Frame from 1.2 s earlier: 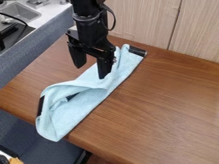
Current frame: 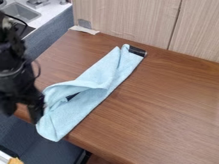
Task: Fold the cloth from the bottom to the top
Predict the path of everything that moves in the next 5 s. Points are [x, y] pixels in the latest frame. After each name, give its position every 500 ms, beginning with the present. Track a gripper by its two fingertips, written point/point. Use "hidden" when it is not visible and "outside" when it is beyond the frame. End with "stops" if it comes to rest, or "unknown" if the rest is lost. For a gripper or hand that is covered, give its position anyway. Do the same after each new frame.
light blue cloth: [87, 92] [88, 92] [89, 91] [89, 88] [90, 86] [93, 82] [102, 68] [107, 62] [109, 62] [111, 61] [111, 61]
black robot gripper: [9, 115]/[36, 123] [16, 116]/[40, 123] [22, 115]/[42, 121] [28, 112]/[42, 117] [34, 110]/[42, 112] [43, 100]/[47, 101] [63, 60]/[67, 61] [87, 51]/[91, 52] [98, 57]/[105, 58] [106, 60]/[119, 62] [108, 46]/[127, 50]

